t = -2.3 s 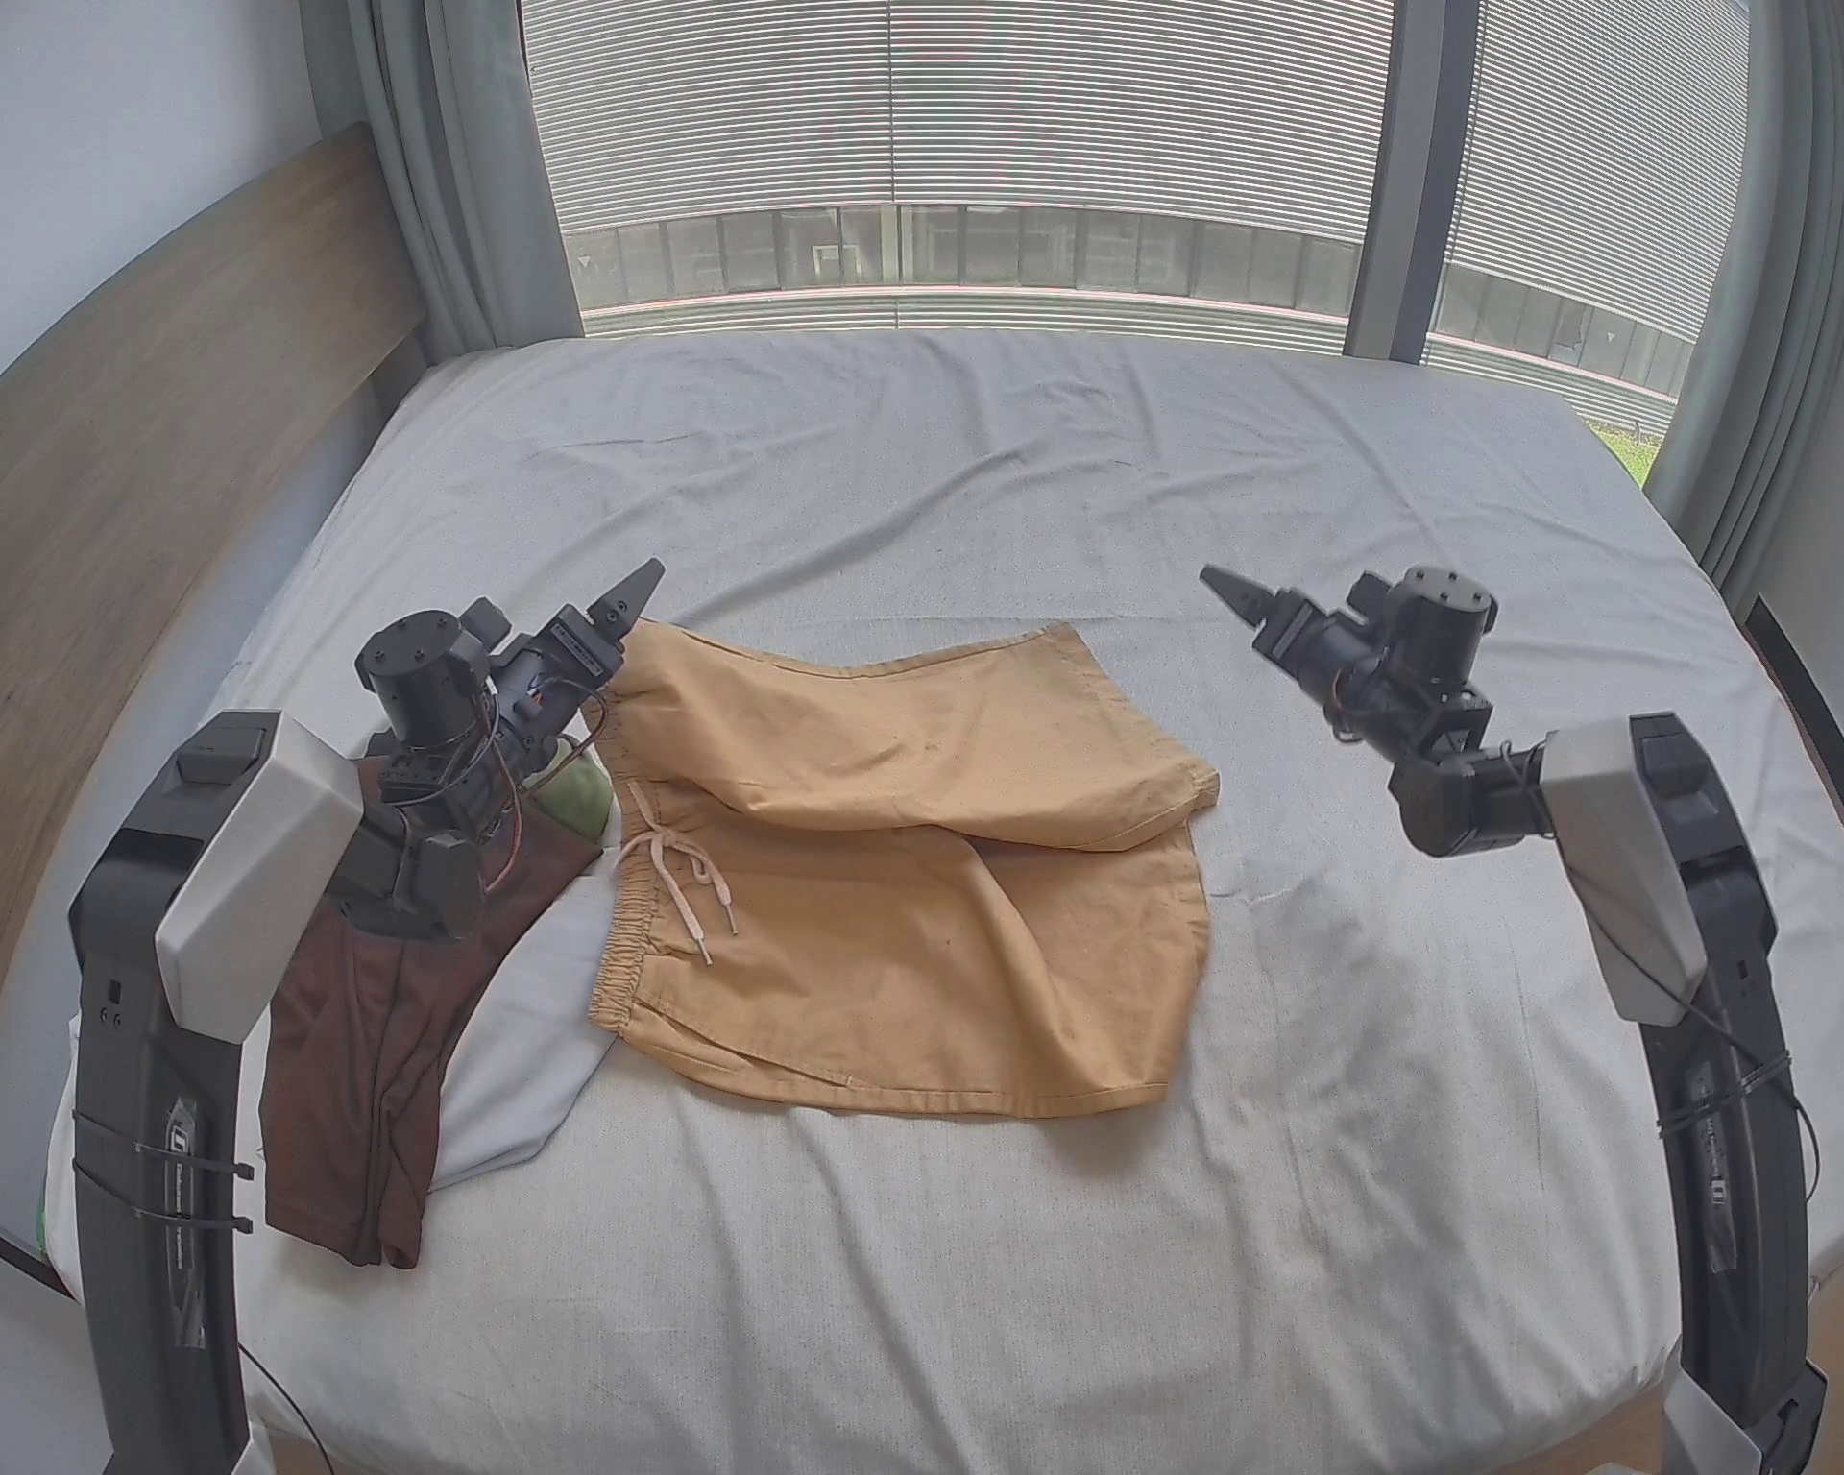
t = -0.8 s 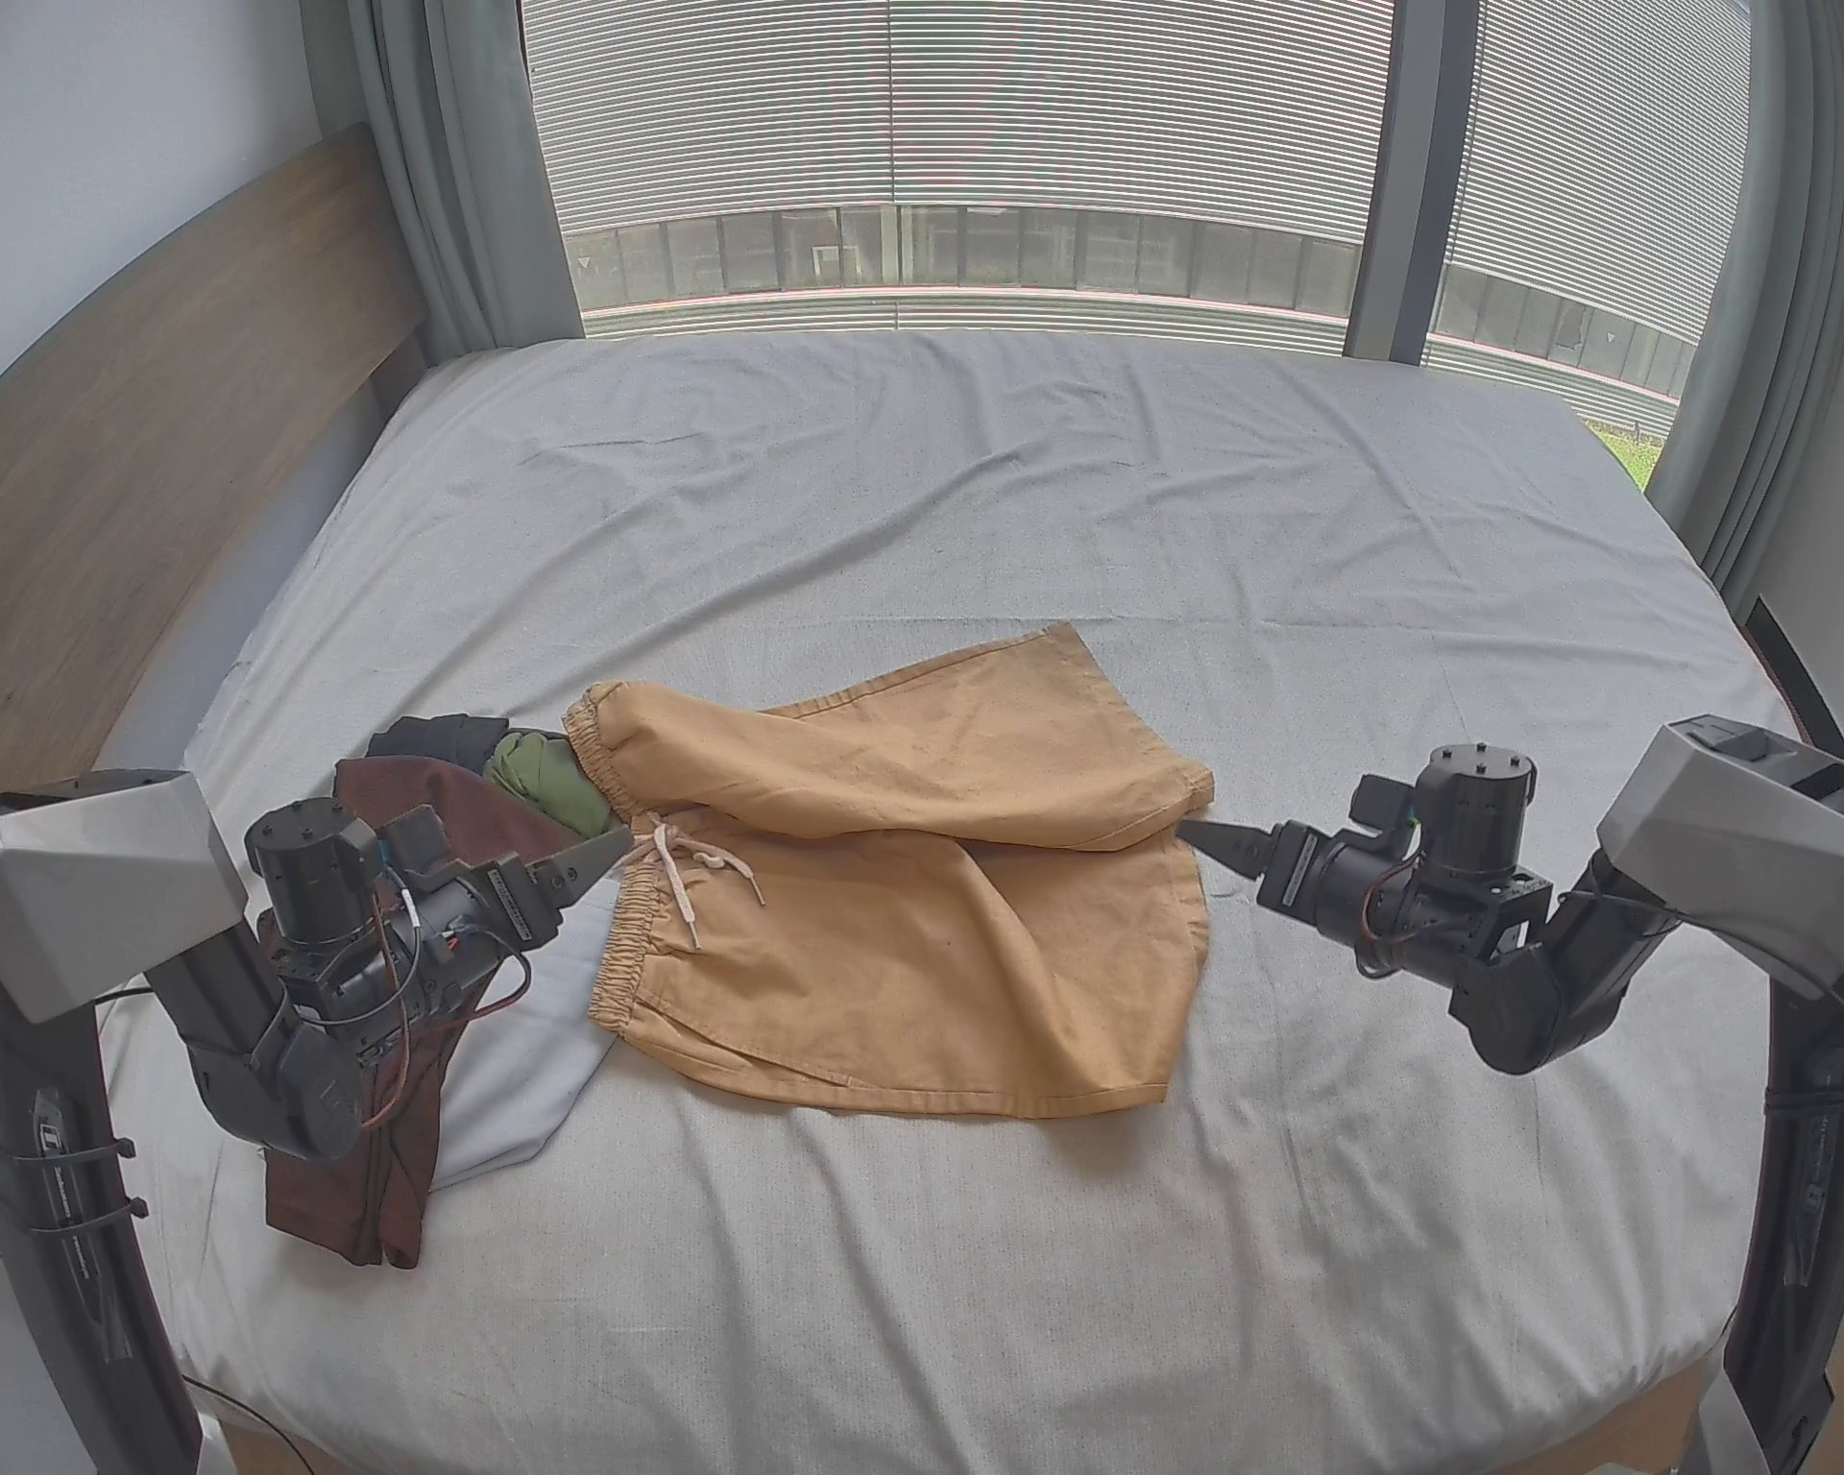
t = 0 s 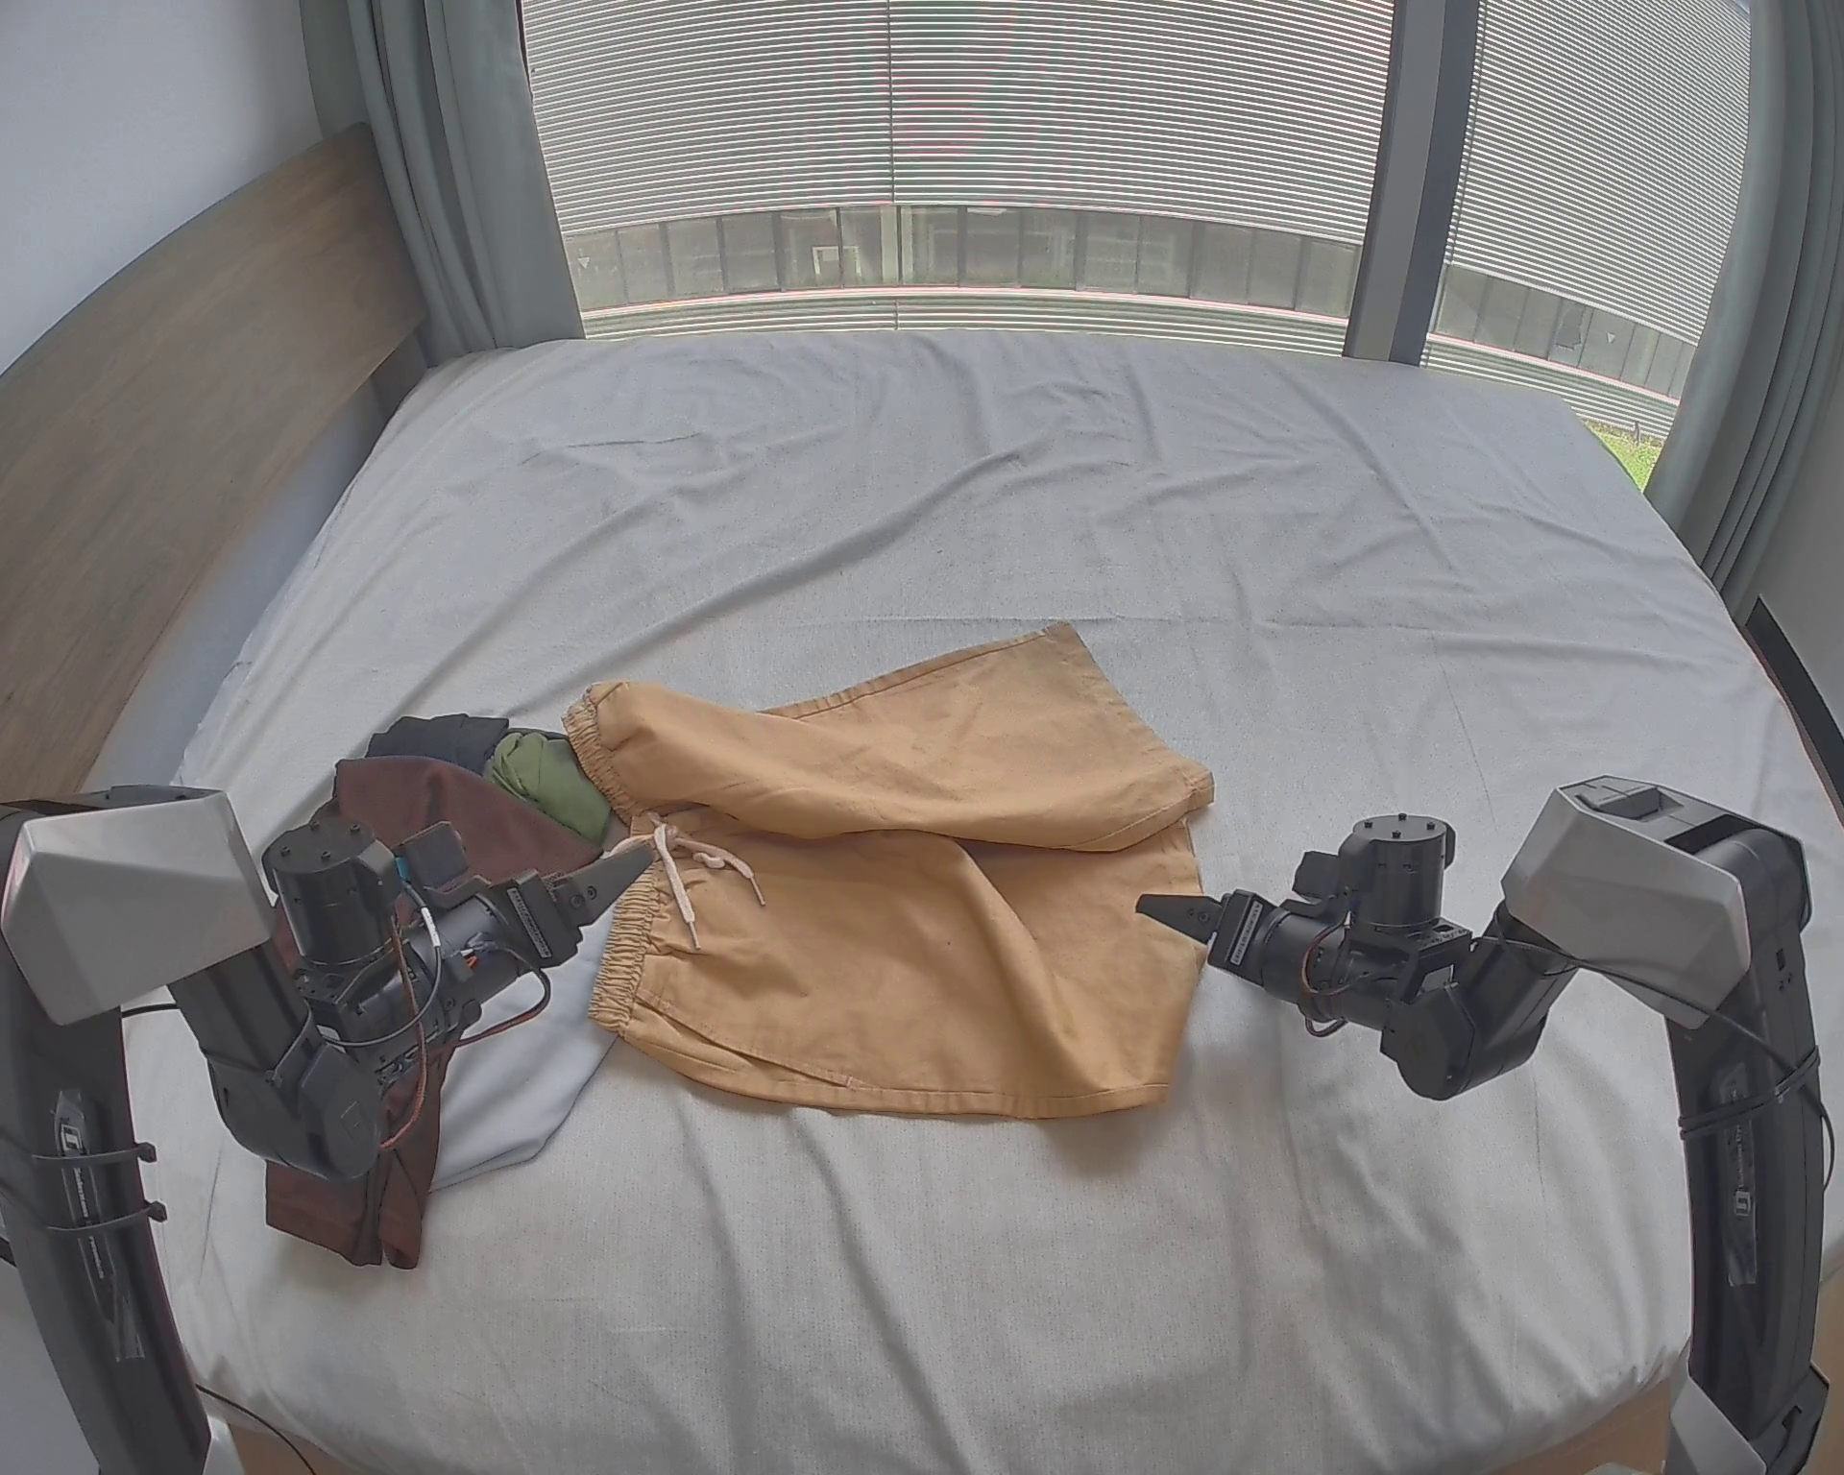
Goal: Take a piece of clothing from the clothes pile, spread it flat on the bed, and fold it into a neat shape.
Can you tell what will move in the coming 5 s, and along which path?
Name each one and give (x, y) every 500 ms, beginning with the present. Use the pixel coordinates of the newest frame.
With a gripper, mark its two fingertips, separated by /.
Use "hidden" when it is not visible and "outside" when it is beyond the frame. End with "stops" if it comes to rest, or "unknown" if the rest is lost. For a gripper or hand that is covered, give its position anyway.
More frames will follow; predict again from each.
robot's left gripper: (565, 874)/(645, 850) (563, 863)/(643, 841) (565, 859)/(645, 837) (566, 858)/(646, 837) (556, 912)/(636, 889) (563, 995)/(637, 959) (585, 1017)/(658, 980) (592, 1013)/(665, 976) (623, 986)/(634, 981) (621, 982)/(627, 979) (611, 965)/(617, 962)
robot's right gripper: (1144, 897)/(1219, 936) (1105, 890)/(1167, 935) (1121, 931)/(1163, 976) (1190, 943)/(1225, 990) (1267, 975)/(1306, 1019) (1267, 979)/(1307, 1022) (1266, 980)/(1306, 1022) (1267, 978)/(1307, 1021) (1262, 987)/(1304, 1026) (1208, 1040)/(1260, 1067) (1161, 1047)/(1224, 1071)

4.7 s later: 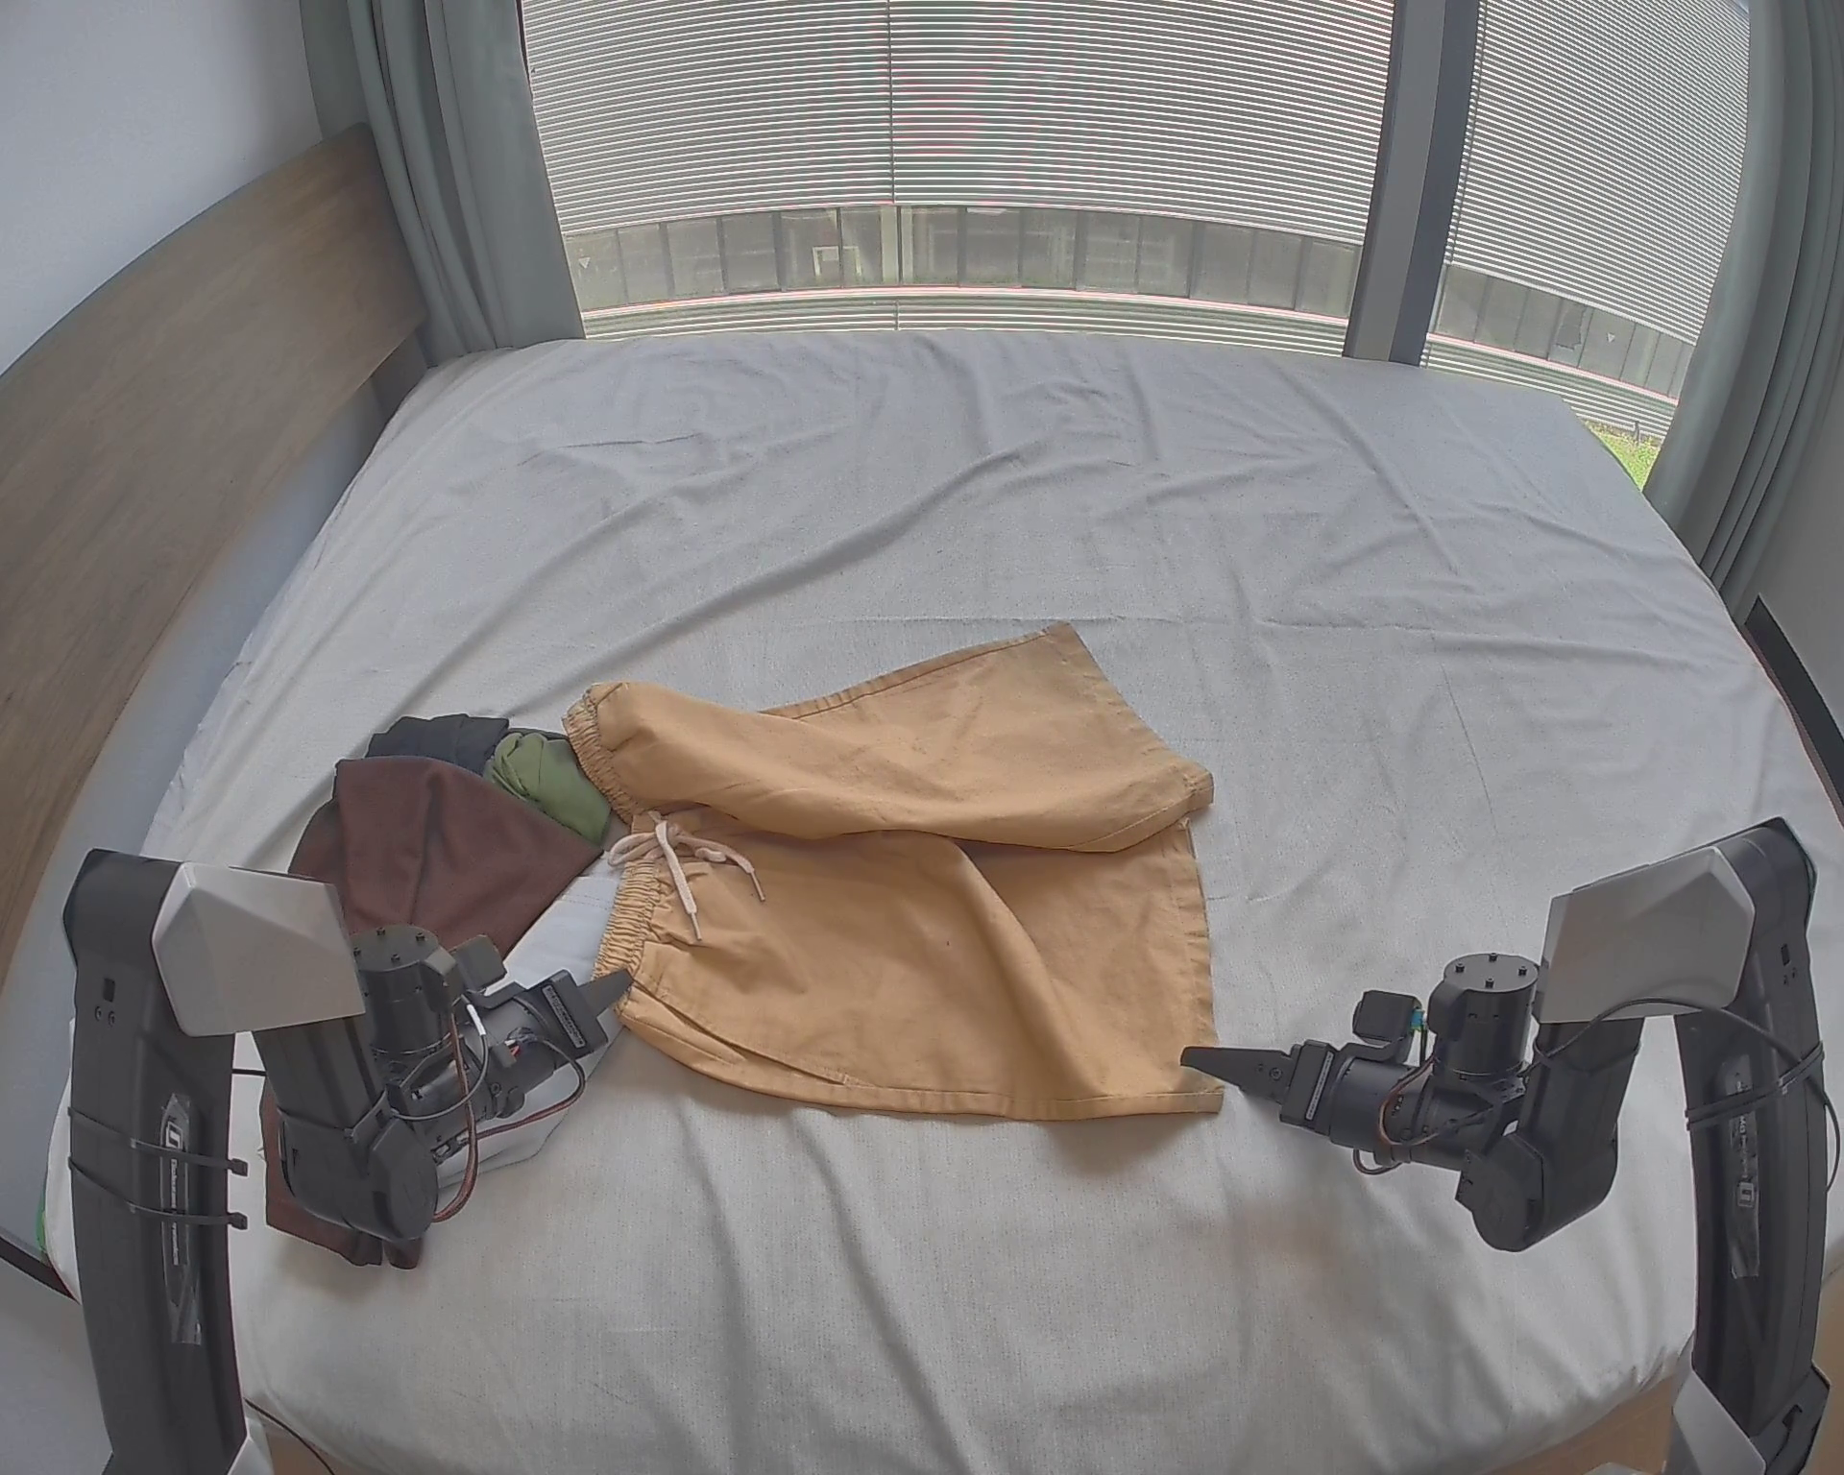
tan drawstring shorts: (911, 884) (909, 884) (908, 884) (909, 884) (913, 882) (913, 884) (913, 886) (913, 887) (918, 897) (931, 923) (936, 948)
robot's left gripper: (618, 976)/(624, 973) (611, 963)/(617, 960) (612, 961)/(618, 959) (611, 957)/(617, 954) (607, 961)/(613, 958) (610, 978)/(616, 975) (613, 977)/(619, 974) (613, 976)/(619, 973) (611, 988)/(617, 986) (601, 1046)/(607, 1044) (593, 1116)/(599, 1115)
robot's right gripper: (1189, 1048)/(1245, 1074) (1156, 1051)/(1220, 1074) (1135, 1066)/(1196, 1091) (1173, 1077)/(1191, 1085) (1217, 1053)/(1220, 1055) (1222, 1044)/(1225, 1046) (1197, 1036)/(1239, 1055) (1191, 1051)/(1233, 1069) (1223, 1062)/(1227, 1064) (1272, 1097)/(1276, 1099) (1285, 1145)/(1289, 1145)

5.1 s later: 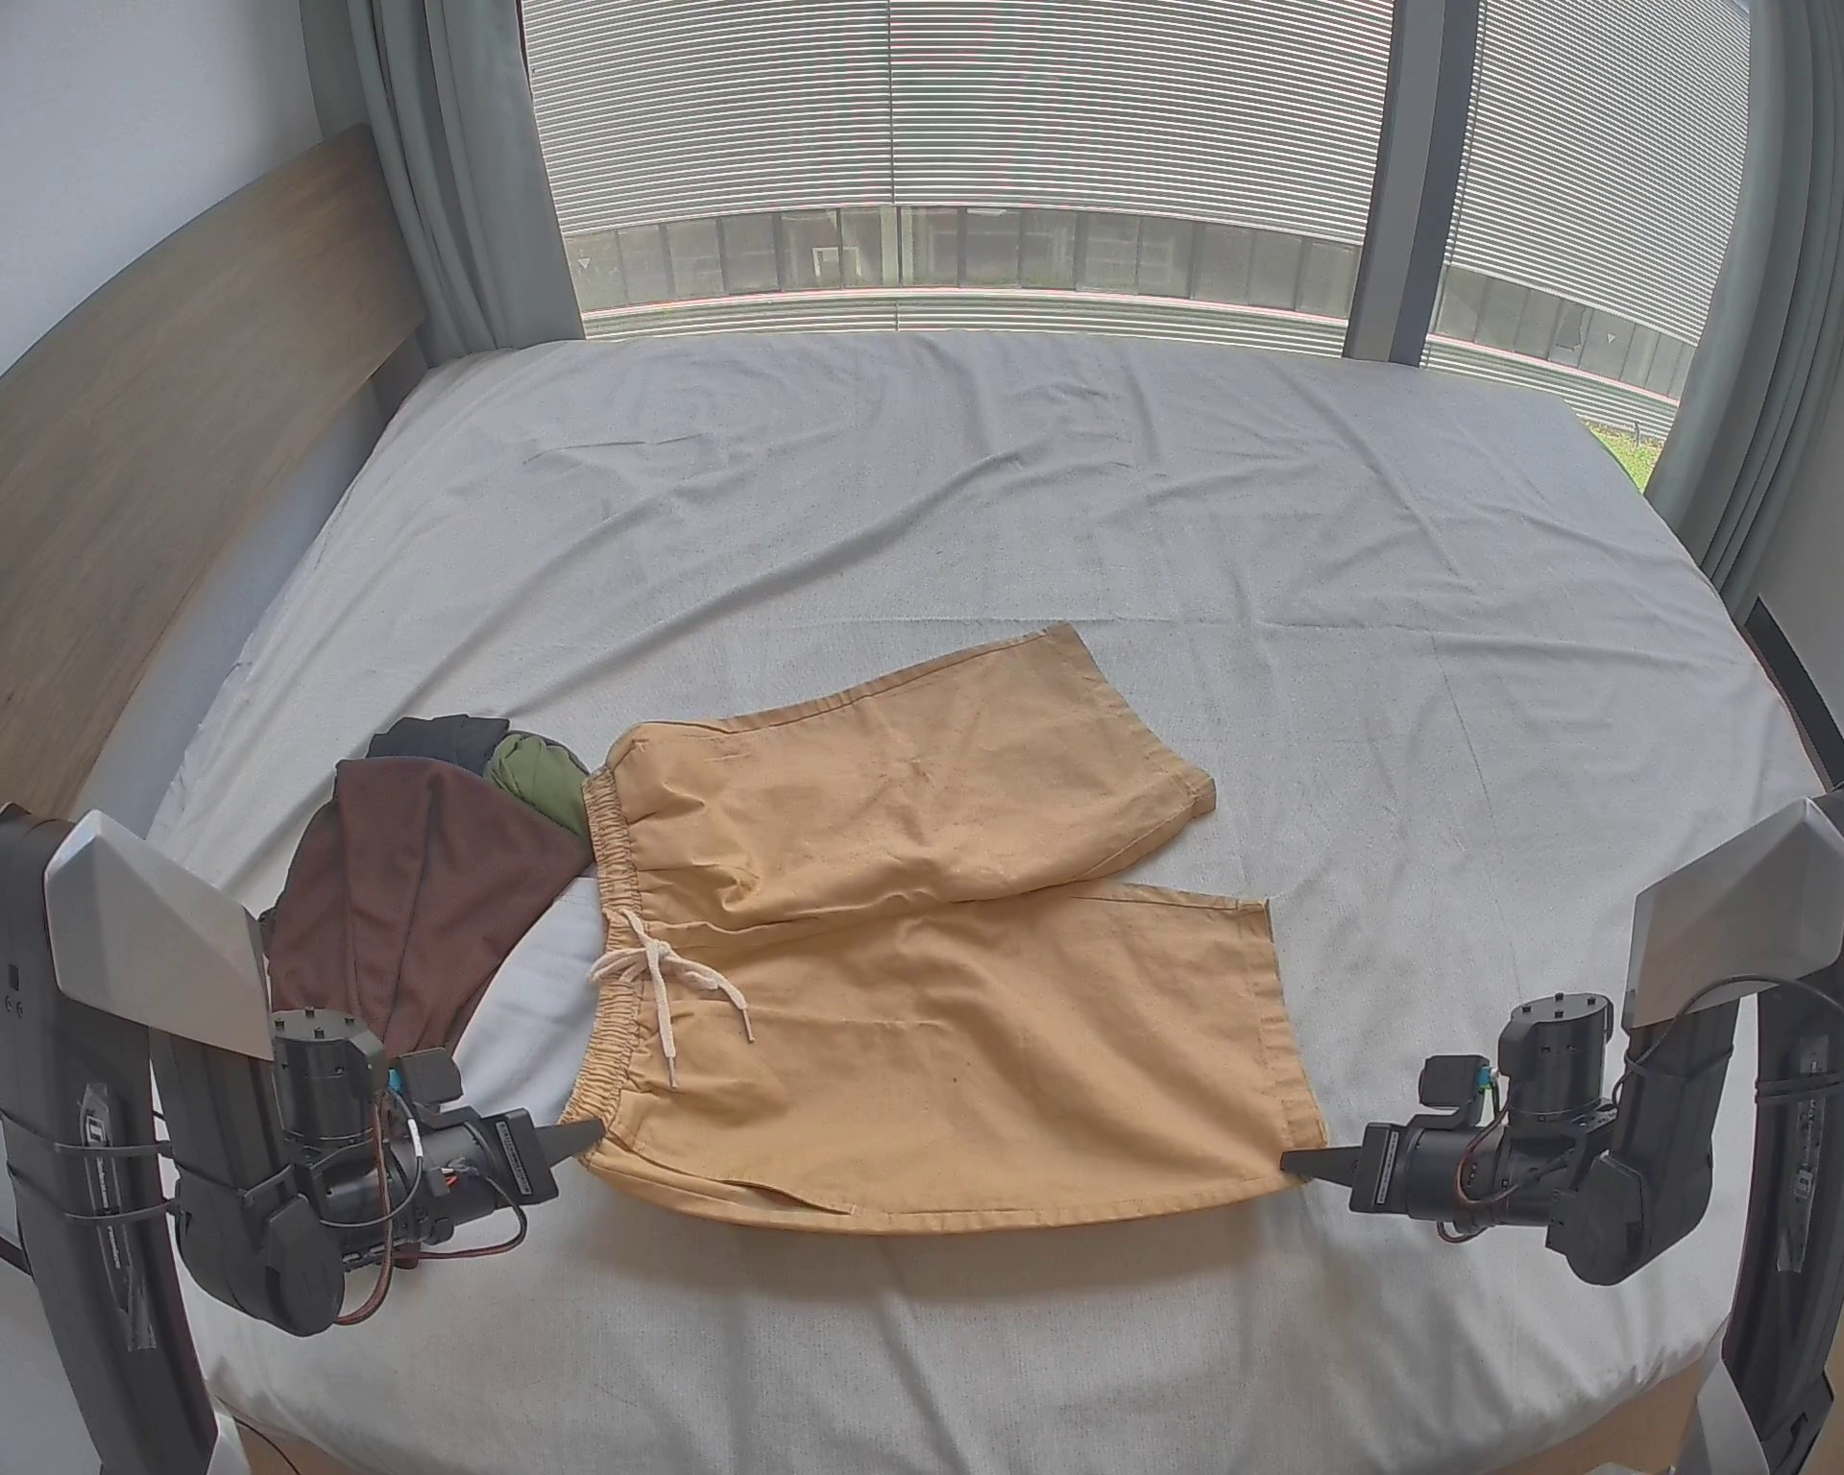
tan drawstring shorts: (936, 954) (938, 958) (940, 963) (941, 968) (942, 970) (941, 936) (940, 885) (944, 849) (950, 831) (946, 823) (937, 817)
robot's left gripper: (591, 1126)/(598, 1125) (587, 1146)/(594, 1145) (591, 1153)/(598, 1152) (589, 1149)/(596, 1148) (578, 1147)/(585, 1147) (577, 1049)/(584, 1048) (595, 960)/(601, 958) (578, 924)/(584, 921) (575, 913)/(582, 910) (572, 907)/(579, 902) (565, 887)/(571, 882)
robot's right gripper: (1287, 1152)/(1291, 1152) (1291, 1171)/(1295, 1171) (1292, 1171)/(1296, 1172) (1295, 1173)/(1299, 1173) (1316, 1173)/(1321, 1173) (1336, 1054)/(1340, 1054) (1325, 915)/(1329, 916) (1321, 790)/(1325, 792) (1300, 691)/(1304, 693) (1284, 650)/(1288, 652) (1237, 618)/(1242, 620)

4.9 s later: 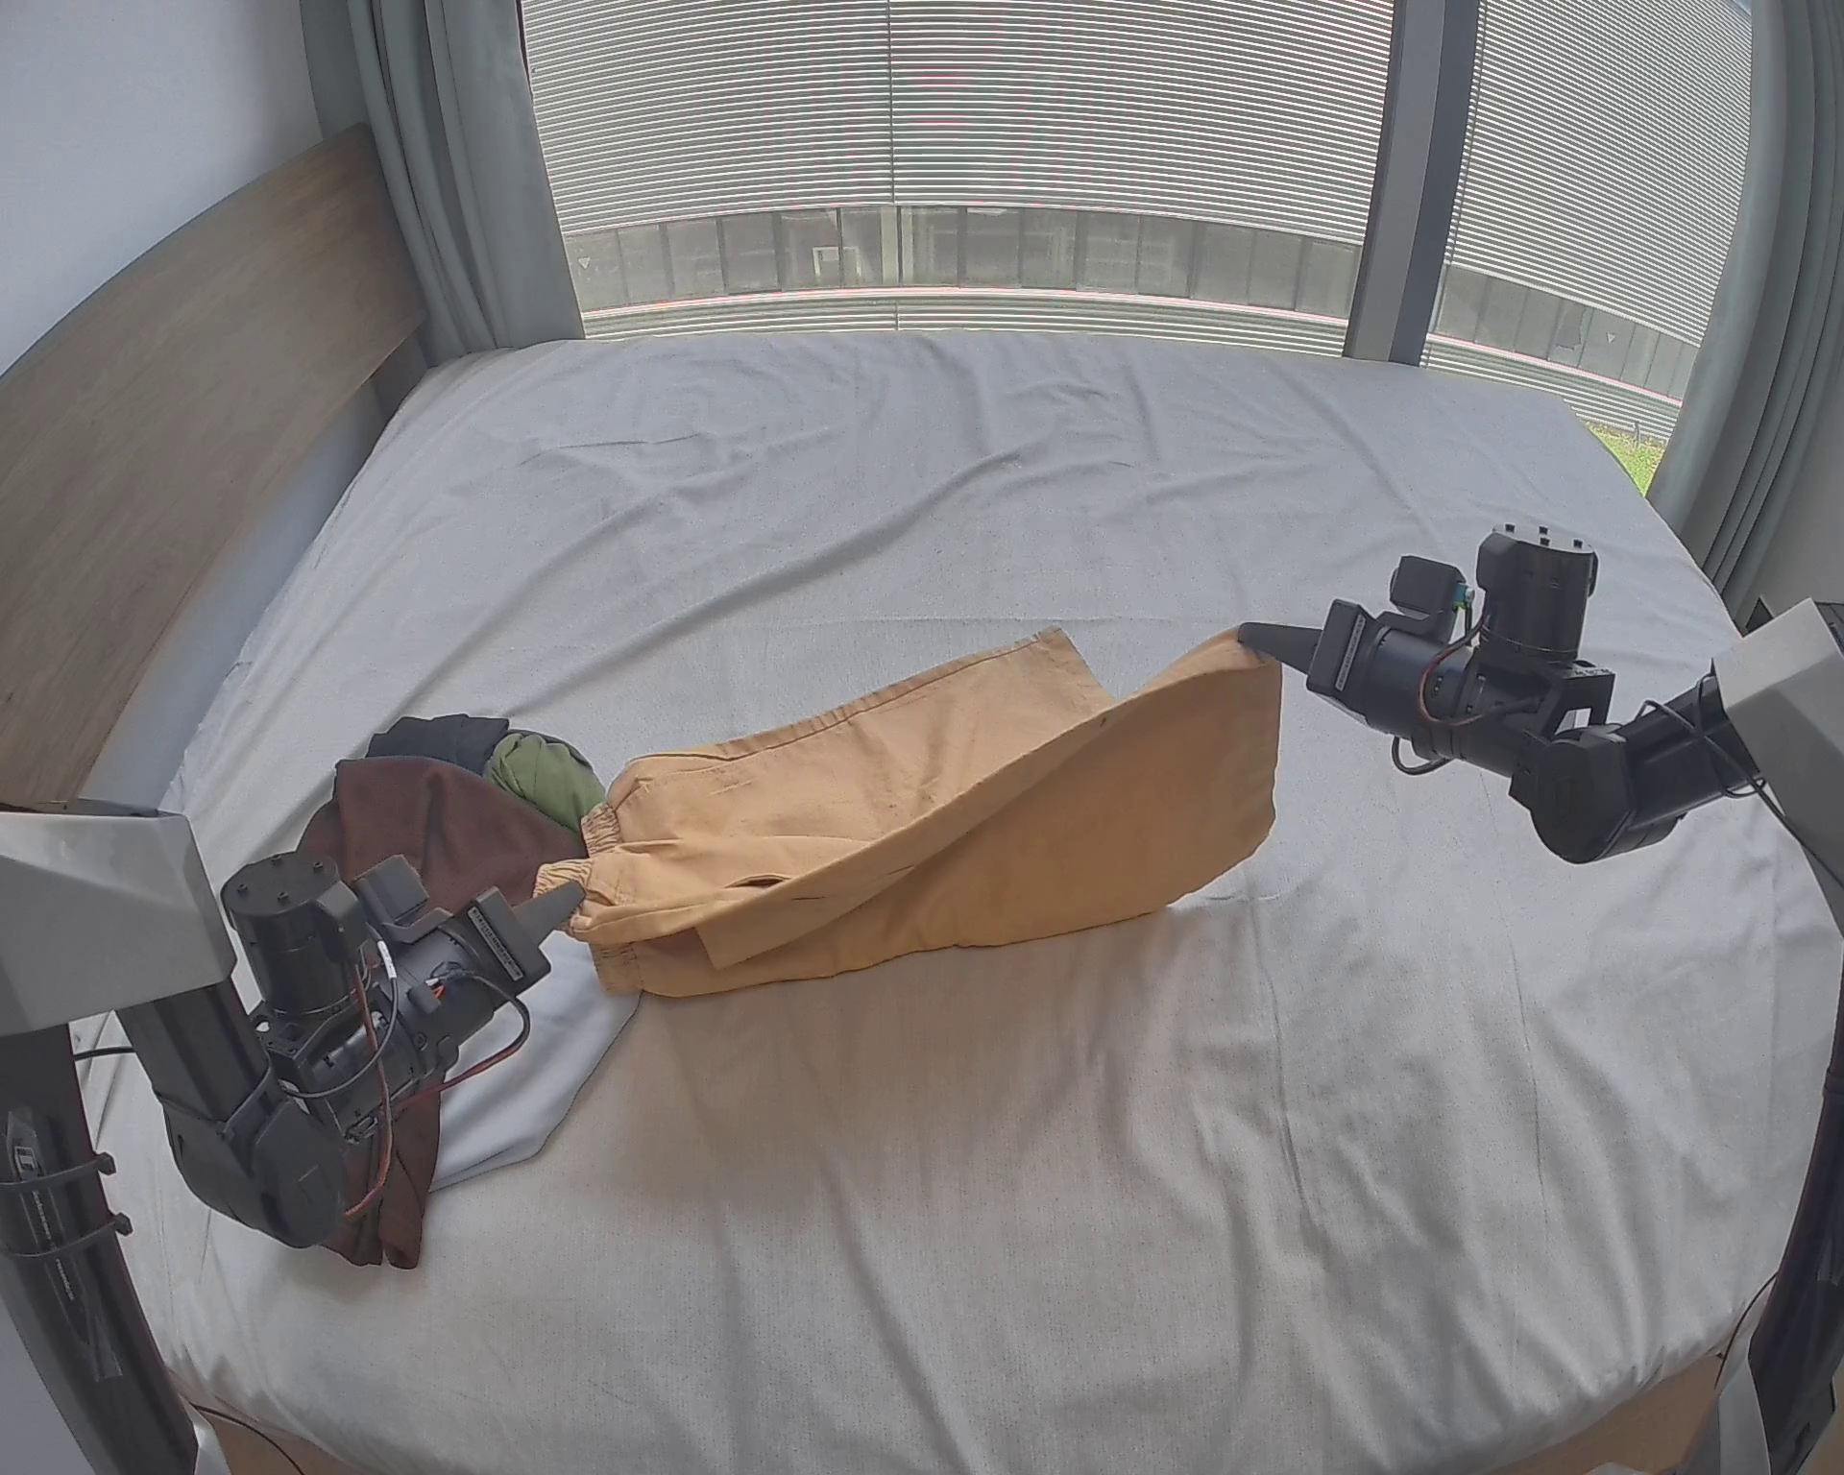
tan drawstring shorts: (939, 818) (928, 811) (918, 807) (913, 809) (907, 813) (898, 822) stops
robot's left gripper: (567, 892)/(573, 888) (558, 872)/(563, 867) (548, 858)/(553, 852) (554, 854)/(560, 848) (557, 842)/(563, 837) (541, 843)/(572, 809) (507, 833)/(568, 762) (544, 853)/(610, 786) (585, 888)/(671, 850) (584, 904)/(678, 879) (584, 912)/(678, 888)
robot's right gripper: (1248, 625)/(1252, 628) (1210, 595)/(1215, 597) (1178, 584)/(1182, 586) (1169, 577)/(1174, 580) (1161, 619)/(1166, 621) (1136, 654)/(1173, 672) (1125, 605)/(1203, 650) (1132, 553)/(1218, 600) (1149, 690)/(1243, 725) (1105, 783)/(1197, 817) (1070, 847)/(1161, 881)

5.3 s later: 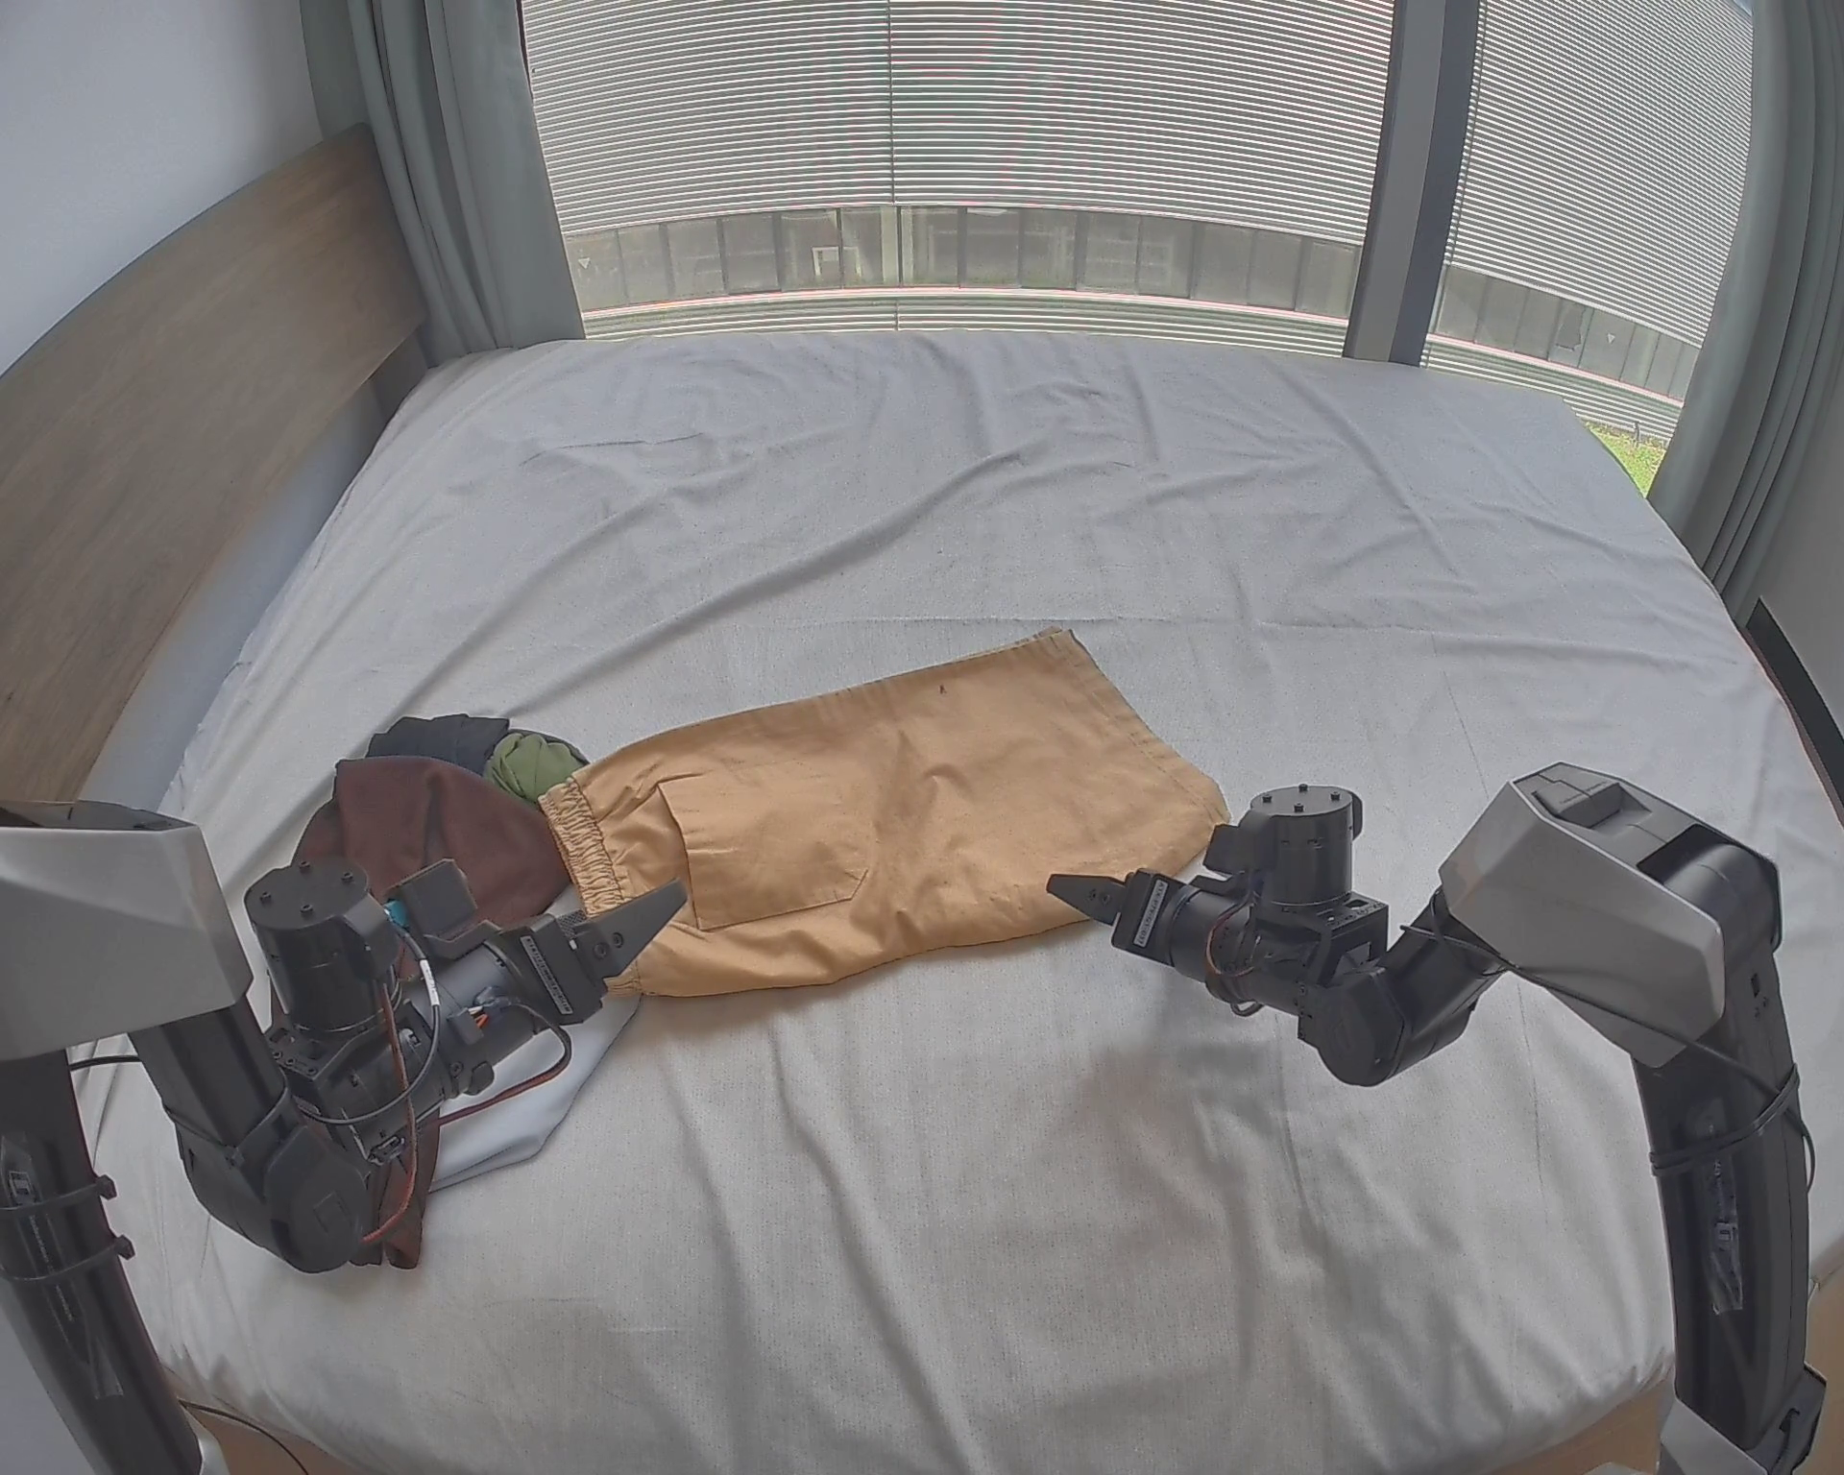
tan drawstring shorts: (890, 821) (890, 821) (890, 821) (890, 821) (896, 828) (915, 848) (969, 898) (1007, 939) (1032, 969) stops
robot's left gripper: (583, 914)/(677, 889) (579, 913)/(673, 887) (581, 917)/(674, 892) (580, 916)/(673, 891) (581, 917)/(674, 891) (570, 916)/(661, 888) (567, 919)/(658, 890) (562, 915)/(652, 886) (561, 914)/(652, 885) (564, 918)/(655, 889) (584, 953)/(676, 927)
robot's right gripper: (1057, 873)/(1147, 907) (1027, 874)/(1116, 910) (992, 844)/(1077, 887) (976, 834)/(1060, 878) (1030, 865)/(1035, 868) (1068, 894)/(1074, 896) (1134, 959)/(1140, 961) (1189, 1027)/(1195, 1028) (1205, 1049)/(1211, 1050) (1126, 1124)/(1228, 1129) (1053, 1113)/(1154, 1100)

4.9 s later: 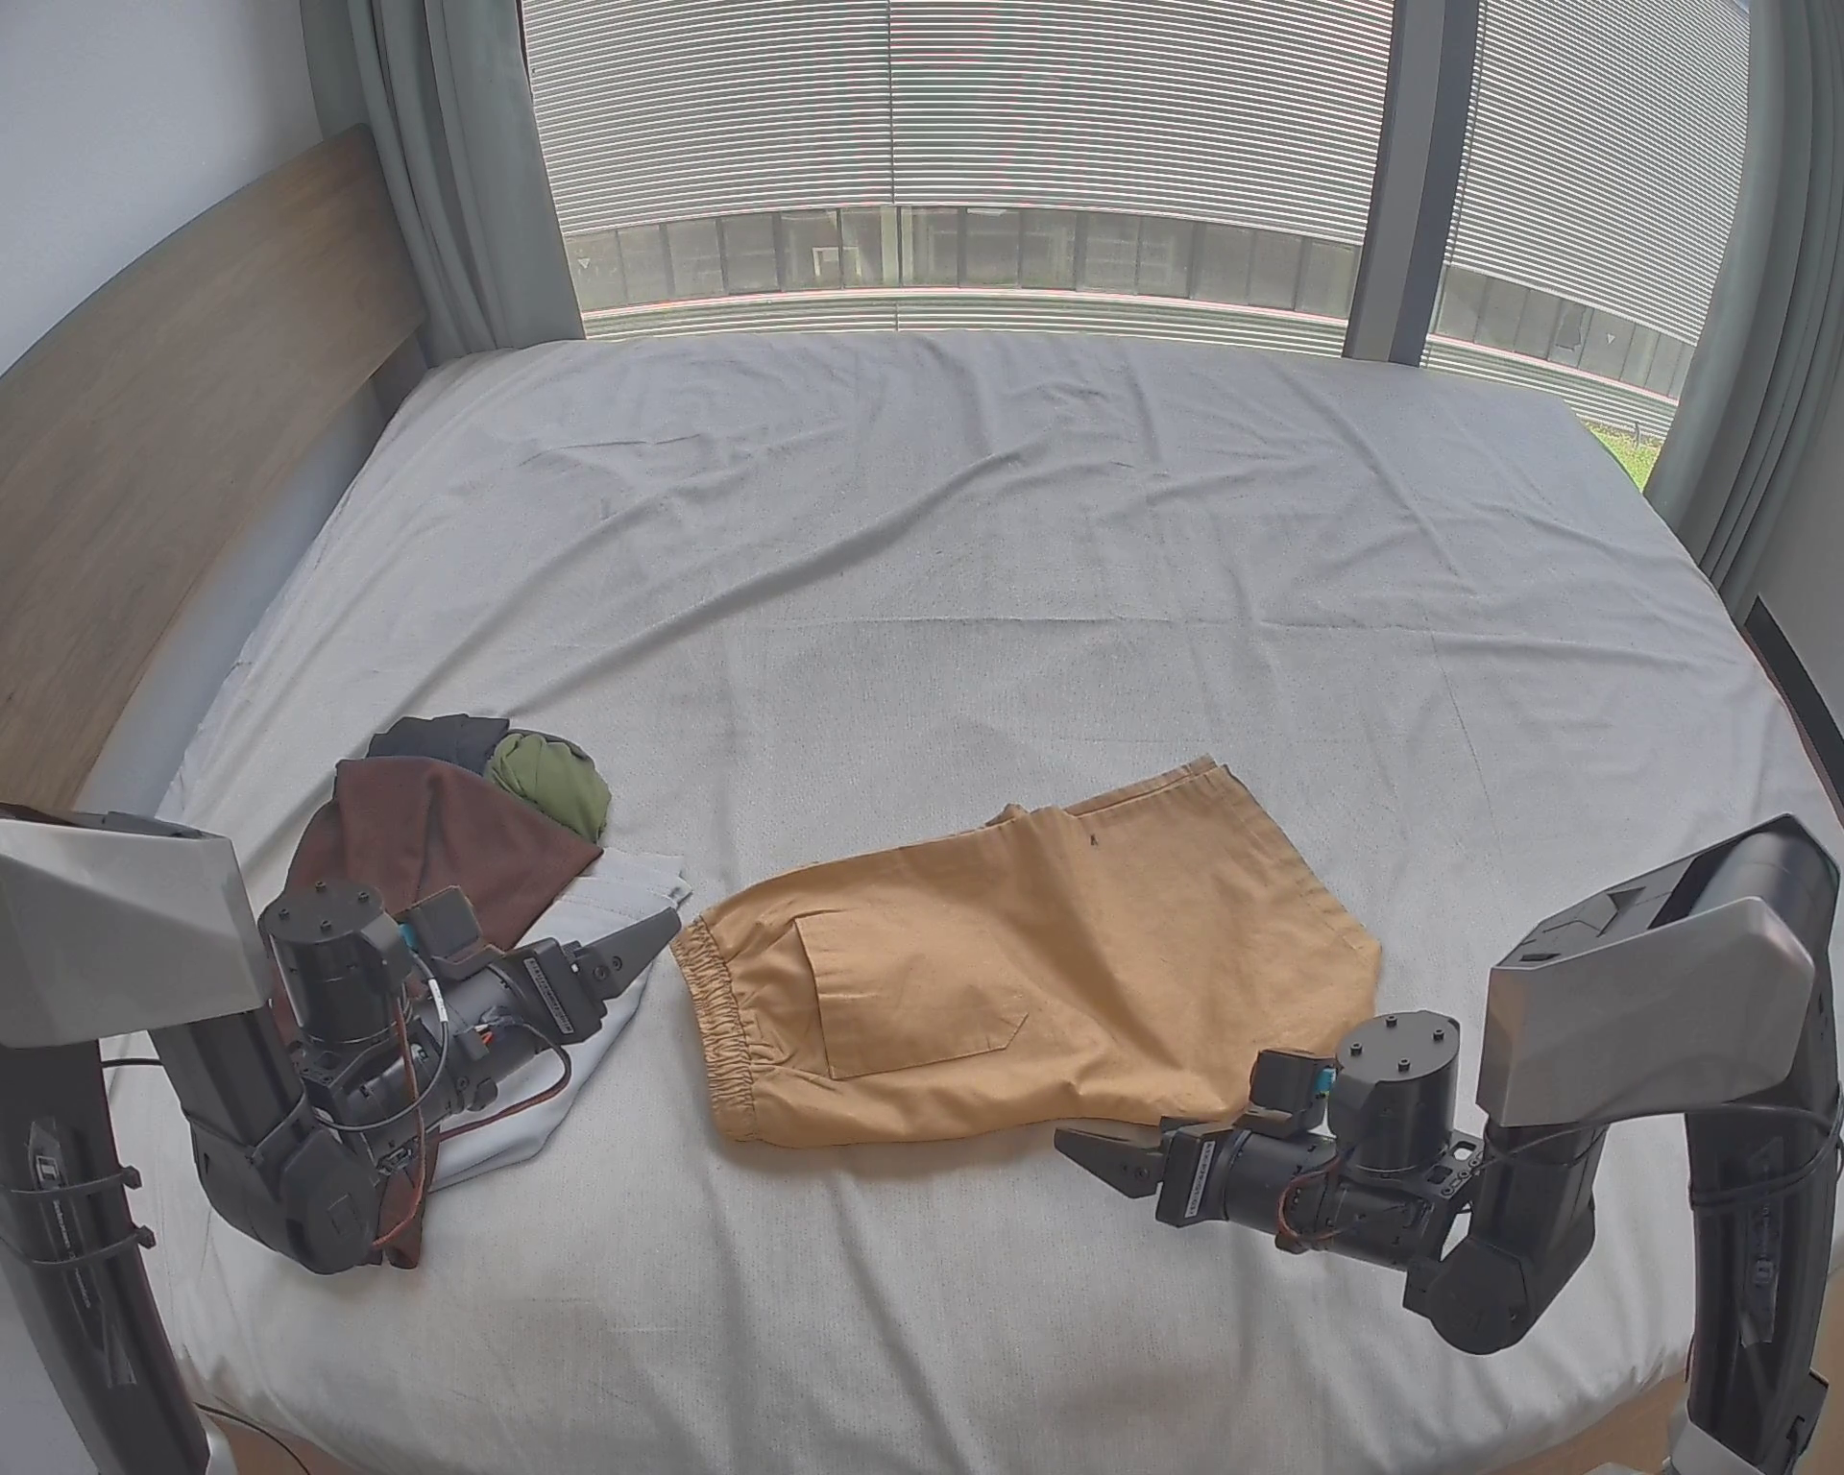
tan drawstring shorts: (1032, 971) (1032, 971) (1032, 971) (1032, 971) (1032, 971) (1032, 971) (1032, 971) (1030, 971) (996, 980) (958, 990) (942, 994)
robot's left gripper: (579, 943)/(671, 917) (613, 1003)/(706, 978) (671, 1058)/(761, 1027) (702, 1064)/(787, 1026) (722, 1077)/(816, 1041) (742, 1075)/(834, 1035) (757, 1035)/(839, 983) (752, 1031)/(814, 989) (718, 1030)/(727, 1023) (666, 1038)/(676, 1032) (622, 1047)/(630, 1040)
robot's right gripper: (1064, 1129)/(1166, 1118) (1070, 988)/(1164, 983) (1111, 938)/(1200, 941) (1118, 875)/(1203, 882) (1123, 871)/(1208, 879) (1116, 877)/(1201, 883) (1114, 881)/(1200, 887) (1113, 885)/(1199, 891) (1107, 895)/(1194, 900) (1101, 907)/(1188, 911) (1101, 909)/(1188, 913)

